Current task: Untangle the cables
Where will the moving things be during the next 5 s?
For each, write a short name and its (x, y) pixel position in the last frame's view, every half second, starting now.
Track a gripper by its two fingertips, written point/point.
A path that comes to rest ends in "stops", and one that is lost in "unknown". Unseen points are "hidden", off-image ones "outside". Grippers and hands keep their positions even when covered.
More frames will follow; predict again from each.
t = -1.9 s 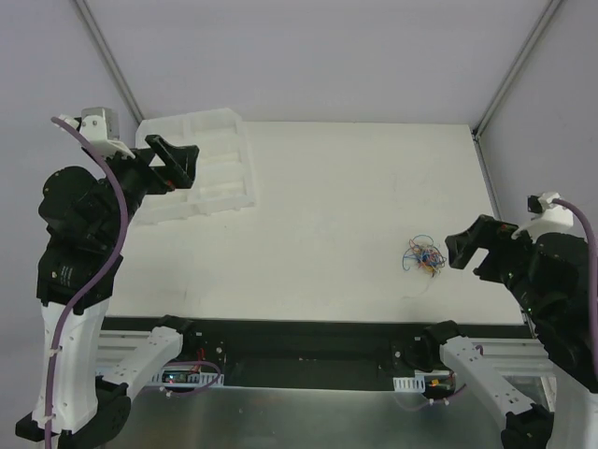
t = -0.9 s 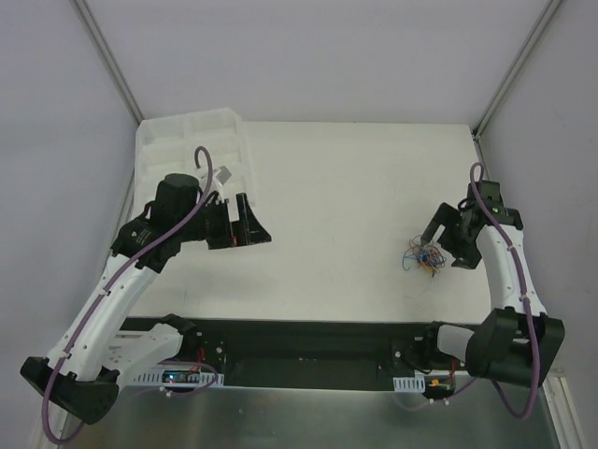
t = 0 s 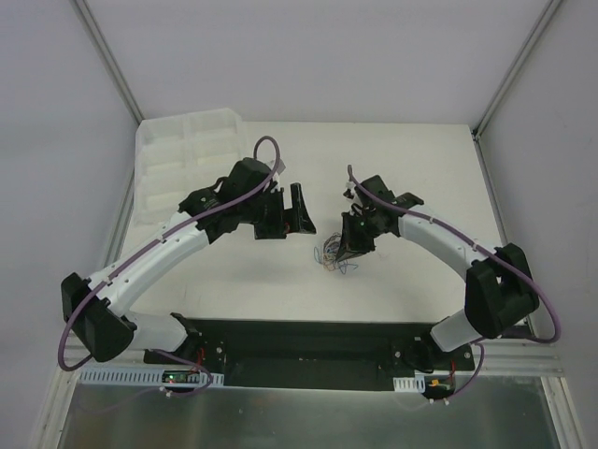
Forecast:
tangle of blue, yellow and purple cables: (335, 254) (332, 256) (330, 257) (329, 257) (329, 249) (310, 190) (278, 175) (288, 201) (336, 242) stops
red cable: (334, 253) (331, 255) (330, 257) (328, 256) (330, 247) (338, 223) (287, 204) (275, 209) (322, 234) (313, 230) (312, 230)
thin white cable: (340, 253) (335, 255) (332, 256) (331, 256) (331, 248) (314, 199) (279, 181) (288, 202) (337, 239) stops
robot's left gripper: (287, 234)/(315, 230) (304, 252)/(320, 249) (306, 265)/(320, 262) (314, 264)/(316, 264) (310, 244)/(311, 243) (255, 125)/(257, 125) (255, 62)/(257, 63) (305, 162)/(306, 162) (304, 242)/(328, 246) (318, 223)/(334, 226) (322, 232)/(325, 233)
robot's right gripper: (338, 258)/(338, 258) (344, 269)/(355, 271) (340, 269)/(351, 271) (339, 269)/(352, 271) (339, 266)/(343, 267) (367, 275)/(367, 275) (378, 267)/(378, 267) (364, 247)/(373, 248) (357, 254)/(367, 256) (347, 242)/(358, 246) (344, 236)/(356, 241)

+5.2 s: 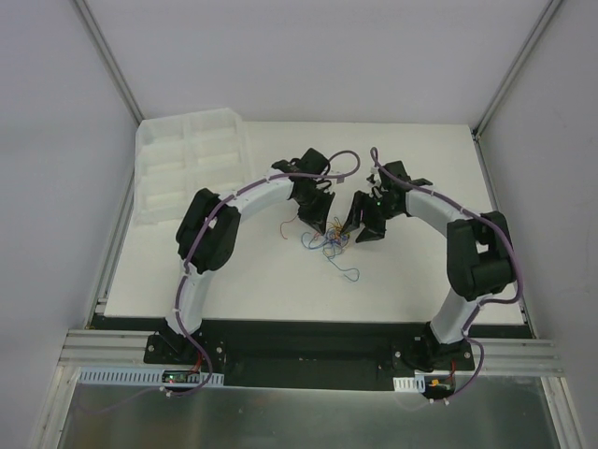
tangle of blue, yellow and purple cables: (335, 242) (333, 245) (348, 257) (362, 270) (358, 279) stops
red cable: (312, 230) (319, 235) (286, 177) (245, 117) (228, 131) (221, 158) (220, 174) (223, 186) (228, 187) stops
thin white cable: (336, 238) (335, 239) (348, 243) (359, 250) (352, 259) stops
robot's left gripper: (324, 232)/(325, 233) (328, 220)/(329, 221) (293, 138)/(294, 138) (227, 89)/(229, 88) (208, 106)/(209, 106) (204, 133)/(205, 133) (212, 166)/(213, 165) (204, 185)/(220, 168) (289, 215)/(307, 210) (326, 255)/(348, 255) (326, 251)/(345, 240)
robot's right gripper: (342, 233)/(356, 240) (342, 241)/(342, 241) (392, 261)/(392, 261) (379, 266)/(379, 266) (375, 274)/(375, 274) (374, 274)/(374, 274) (374, 276)/(374, 276) (374, 276)/(374, 276) (373, 276)/(373, 276) (367, 275)/(379, 278) (362, 277)/(374, 279)

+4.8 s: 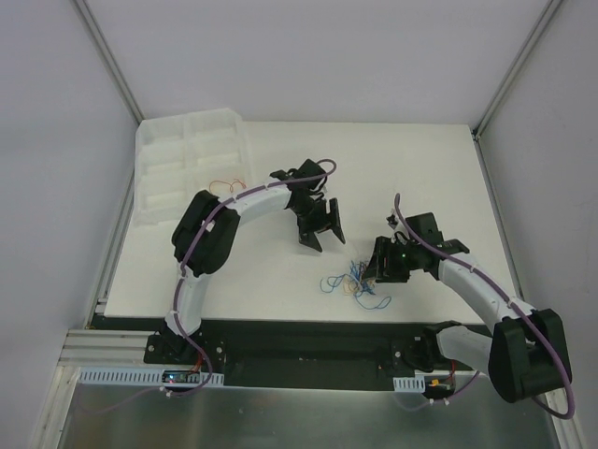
tangle of blue, yellow and purple cables: (358, 281) (358, 281) (358, 281) (358, 280) (360, 278) (371, 272) (379, 268) stops
thin white cable: (352, 260) (352, 259) (352, 259) (352, 257) (354, 247) (331, 208) (298, 174) (274, 158) (292, 191) (310, 245) (316, 250)
robot's left gripper: (324, 250)/(345, 242) (331, 244)/(348, 228) (329, 245)/(340, 228) (333, 231)/(334, 230) (336, 213)/(336, 212) (309, 144)/(310, 144) (234, 91)/(236, 91) (181, 46)/(183, 46) (248, 119)/(249, 119) (285, 218)/(286, 218) (304, 230)/(324, 232)
robot's right gripper: (363, 277)/(375, 279) (362, 280)/(374, 282) (362, 280)/(374, 282) (362, 280)/(374, 281) (362, 274)/(371, 275) (383, 269)/(385, 269) (392, 271)/(398, 272) (385, 268)/(401, 272) (383, 267)/(399, 271) stops

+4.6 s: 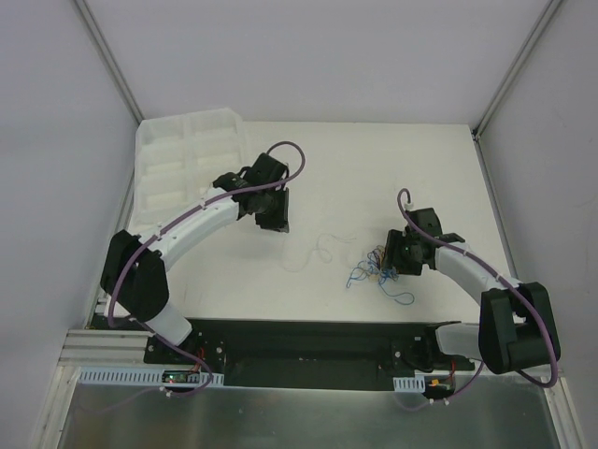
thin white cable: (312, 251) (317, 250) (320, 248) (321, 243) (322, 236) (293, 196) (281, 177) (266, 198) (274, 234) (307, 241) (292, 244)
robot's left gripper: (282, 229)/(288, 229) (324, 230)/(340, 232) (342, 242)/(360, 246) (351, 250)/(360, 252) (337, 220)/(338, 220) (284, 145)/(285, 145) (260, 123)/(261, 123) (259, 160)/(260, 160) (266, 210)/(267, 210) (311, 222)/(312, 222) (292, 220)/(295, 220)

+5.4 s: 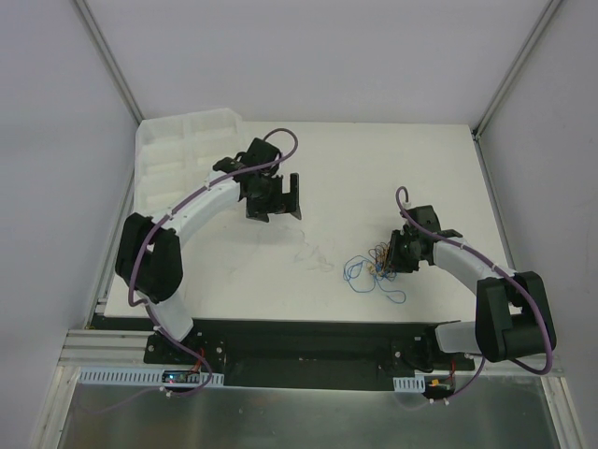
thin white cable: (306, 254) (305, 254) (306, 255) (309, 259) (313, 259) (314, 257) (314, 256) (313, 254) (304, 248) (289, 240) (275, 234)
robot's left gripper: (269, 220)/(300, 217) (251, 230)/(282, 233) (271, 251)/(295, 246) (298, 257)/(321, 259) (301, 243)/(320, 246) (304, 247)/(311, 248) (294, 244)/(315, 245) (293, 252)/(306, 253) (294, 245)/(299, 245) (280, 244)/(281, 244) (241, 195)/(243, 195)

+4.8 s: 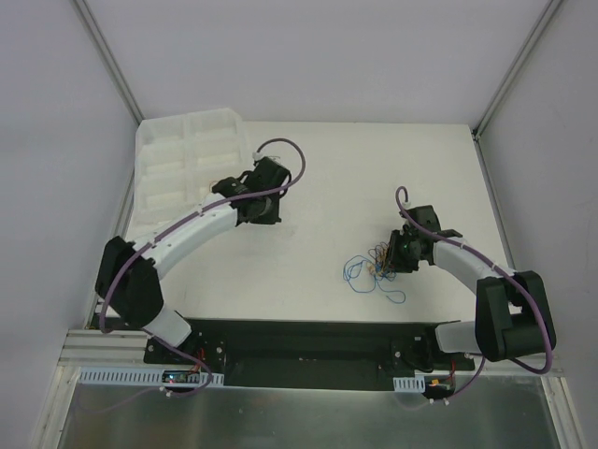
thin white cable: (278, 232) (271, 237) (265, 242) (260, 250) (256, 250) (251, 249) (249, 257) (256, 263) (263, 268) stops
robot's left gripper: (268, 219)/(269, 219) (210, 171)/(211, 170) (240, 184)/(241, 184) (251, 250)/(252, 250) (256, 240)/(258, 240) (235, 222)/(259, 222) (229, 224)/(261, 221) (239, 218)/(240, 218) (262, 239)/(263, 239) (247, 247)/(272, 256) (233, 283)/(256, 270)

